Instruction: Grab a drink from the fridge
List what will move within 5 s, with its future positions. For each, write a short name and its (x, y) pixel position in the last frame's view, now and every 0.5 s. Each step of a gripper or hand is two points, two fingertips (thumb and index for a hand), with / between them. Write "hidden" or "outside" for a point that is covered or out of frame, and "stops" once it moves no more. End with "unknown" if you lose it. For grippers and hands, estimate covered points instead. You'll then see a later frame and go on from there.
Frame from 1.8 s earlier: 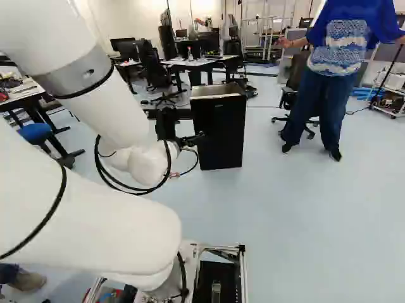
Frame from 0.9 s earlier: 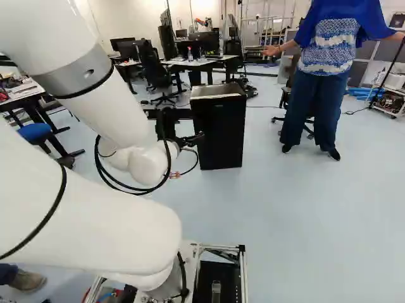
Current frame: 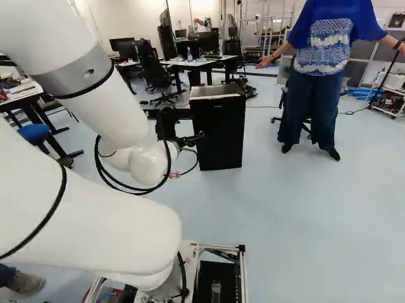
black mini fridge door: (220, 133) (219, 135) (218, 138) (217, 141) (217, 145) (217, 148) (216, 151) (222, 155) (229, 159) stops
hand on the left: (259, 59)/(255, 67) (264, 61)/(262, 69) (297, 74)/(293, 81) (364, 98)/(357, 102) (399, 110)/(392, 113) outside outside outside outside outside outside

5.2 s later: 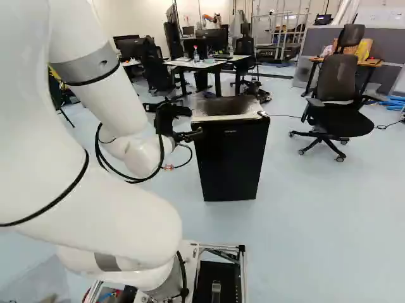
black gripper with orange fingertips: (173, 126)/(202, 131) (177, 128)/(203, 134) (179, 129)/(203, 137) (181, 128)/(203, 137) (184, 127)/(203, 137) (186, 126)/(202, 137) (190, 124)/(205, 137) (193, 124)/(208, 138) (193, 127)/(209, 143) (192, 131)/(207, 148) (192, 135)/(205, 152)

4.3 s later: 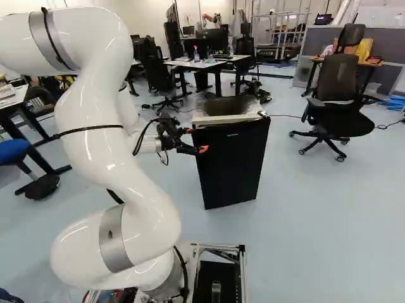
black mini fridge door: (231, 163) (231, 165) (232, 167) (232, 168) (233, 168) (233, 168) (234, 170) (237, 173) (242, 177) (246, 180) (250, 182)
black gripper with orange fingertips: (192, 130)/(208, 146) (192, 133)/(206, 150) (192, 137)/(204, 155) (193, 139)/(203, 158) (198, 138)/(206, 158) (203, 137)/(209, 159) (208, 137)/(213, 161) (215, 142)/(218, 167) (223, 148)/(223, 175) (234, 154)/(228, 182) (246, 159)/(234, 188)

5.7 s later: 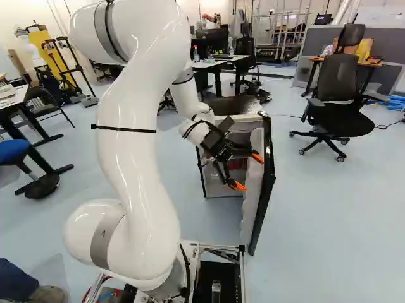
black mini fridge door: (259, 185) (270, 186) (281, 185) (290, 184) stops
black gripper with orange fingertips: (264, 162)/(247, 189) (280, 162)/(261, 189) (300, 161)/(282, 188) (318, 159)/(301, 189) (320, 156)/(310, 186) (307, 148)/(310, 178) (287, 141)/(300, 167) (262, 138)/(280, 158) (242, 139)/(263, 154) (229, 143)/(251, 153) (220, 147)/(243, 154)

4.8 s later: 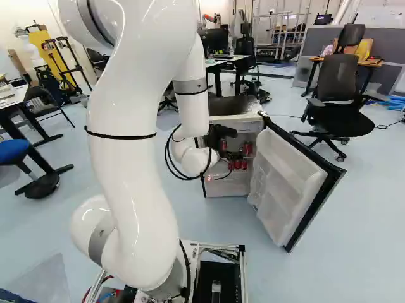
black gripper with orange fingertips: (222, 146)/(245, 153) (218, 149)/(240, 155) (218, 151)/(239, 156) (220, 151)/(241, 157) (222, 151)/(242, 156) (223, 151)/(242, 157) (226, 154)/(244, 158) (227, 156)/(245, 160) (229, 154)/(247, 159) stops

